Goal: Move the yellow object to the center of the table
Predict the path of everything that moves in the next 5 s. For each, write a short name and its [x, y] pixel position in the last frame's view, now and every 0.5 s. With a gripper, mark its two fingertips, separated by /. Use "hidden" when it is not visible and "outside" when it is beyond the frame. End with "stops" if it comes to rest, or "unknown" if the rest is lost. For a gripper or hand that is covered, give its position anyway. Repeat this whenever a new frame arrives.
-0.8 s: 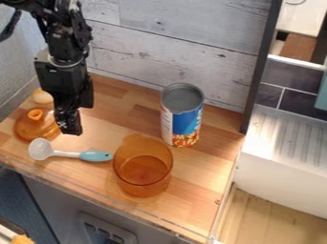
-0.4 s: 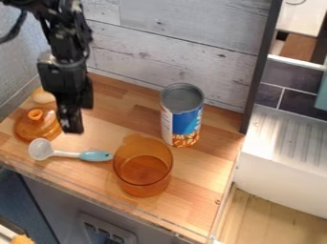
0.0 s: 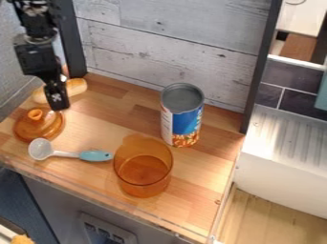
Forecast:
yellow bread roll: [60, 91] [60, 91] [60, 91] [60, 91] [60, 91] [60, 92] [60, 95] [59, 69] [74, 89] [87, 112] [95, 129]
black robot gripper: [61, 109]/[63, 83] [48, 92]/[45, 70] [55, 91]/[50, 70] [62, 94]/[55, 74] [64, 98]/[58, 82] [64, 101]/[59, 89] [63, 103]/[59, 91] [61, 80]/[56, 67] [71, 101]/[72, 86] [82, 124]/[86, 110] [89, 141]/[94, 126]

